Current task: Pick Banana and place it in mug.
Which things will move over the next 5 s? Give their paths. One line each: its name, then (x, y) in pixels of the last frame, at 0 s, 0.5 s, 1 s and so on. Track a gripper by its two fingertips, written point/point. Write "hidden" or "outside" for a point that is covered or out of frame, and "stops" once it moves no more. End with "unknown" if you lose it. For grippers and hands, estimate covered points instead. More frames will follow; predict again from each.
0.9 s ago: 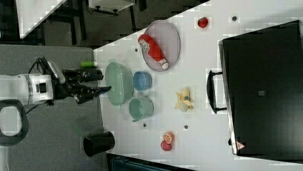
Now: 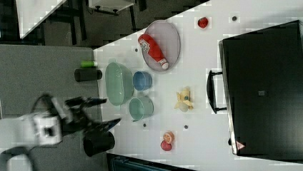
peeled plush banana: (184, 100) (184, 100) (184, 100) (183, 101) (181, 103) (178, 105) (168, 106) (135, 108) (108, 120) (106, 119) (108, 118)
black robot gripper: (121, 119)/(107, 100) (166, 109)/(152, 99) (181, 104)/(173, 101) (191, 101)/(184, 100) (188, 102)/(183, 101) (186, 102)/(181, 102) (176, 102)/(172, 101) (144, 103)/(140, 102) (117, 115)/(114, 113) stops

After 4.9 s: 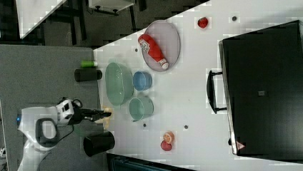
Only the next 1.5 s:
peeled plush banana: (105, 118) (121, 117) (136, 116) (139, 109)
black robot gripper: (111, 114)/(108, 113) (127, 117)/(123, 114) (140, 119)/(135, 114) (131, 114)/(120, 106)

